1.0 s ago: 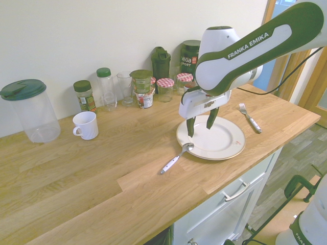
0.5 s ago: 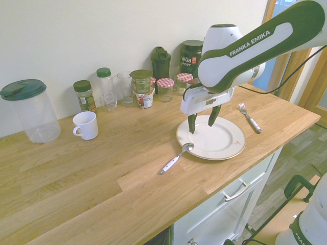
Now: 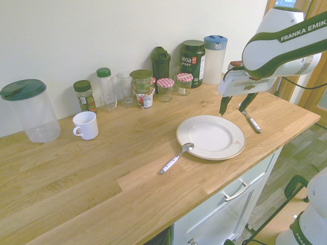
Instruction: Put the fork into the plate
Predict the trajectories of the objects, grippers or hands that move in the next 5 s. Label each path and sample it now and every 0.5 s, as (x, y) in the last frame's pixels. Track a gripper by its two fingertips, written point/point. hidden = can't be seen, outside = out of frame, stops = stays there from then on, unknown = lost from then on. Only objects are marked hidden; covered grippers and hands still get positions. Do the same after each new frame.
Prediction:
white-handled fork: (250, 118) (250, 118) (250, 118) (250, 118) (250, 118) (250, 118) (248, 118) (251, 116) (246, 104) (222, 104) (210, 118)
robot gripper: (222, 115)/(240, 112) (235, 118)/(254, 117) (244, 120)/(263, 121) (248, 119)/(267, 122) (249, 122)/(264, 124) (252, 126)/(260, 127) (251, 127)/(256, 128) (254, 124)/(258, 125) (249, 112)/(253, 113) (225, 114)/(230, 113) (214, 129)/(218, 127)

